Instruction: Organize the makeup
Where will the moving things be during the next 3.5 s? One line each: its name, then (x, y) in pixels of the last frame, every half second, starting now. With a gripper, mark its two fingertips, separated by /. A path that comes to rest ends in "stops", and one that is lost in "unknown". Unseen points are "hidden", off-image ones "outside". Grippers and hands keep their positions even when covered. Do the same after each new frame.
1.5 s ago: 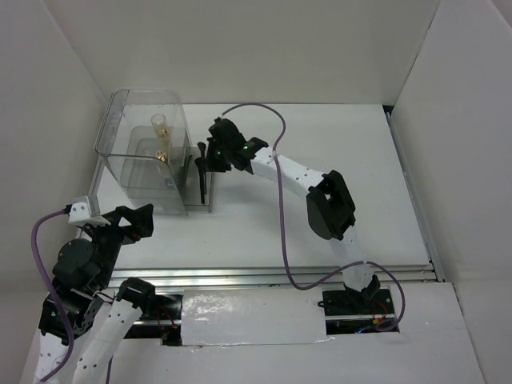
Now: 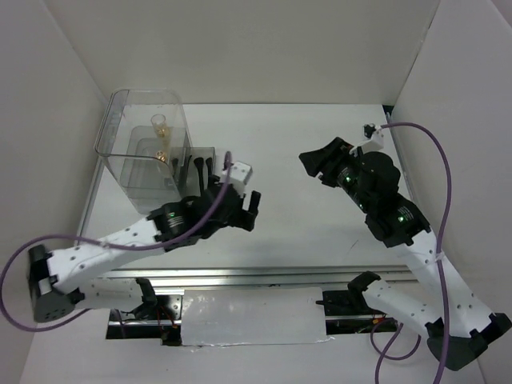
clear plastic drawer: (194, 179) (194, 179) (194, 179) (183, 180) (172, 181) stops
large black makeup brush: (201, 179) (201, 179) (200, 179) (190, 180) hidden hidden hidden hidden
robot's left gripper: (229, 199)/(256, 210) (245, 179)/(245, 179) (220, 178)/(220, 178) (203, 180)/(203, 180) (192, 178)/(192, 178) (191, 178)/(191, 178) (244, 173)/(269, 184) (110, 169)/(145, 156)
robot's right gripper: (302, 152)/(317, 159) (347, 166)/(359, 172) (336, 178)/(356, 186) (330, 179)/(351, 188) (329, 179)/(350, 187) (329, 179)/(350, 187) (330, 178)/(354, 184) (363, 181)/(391, 188)

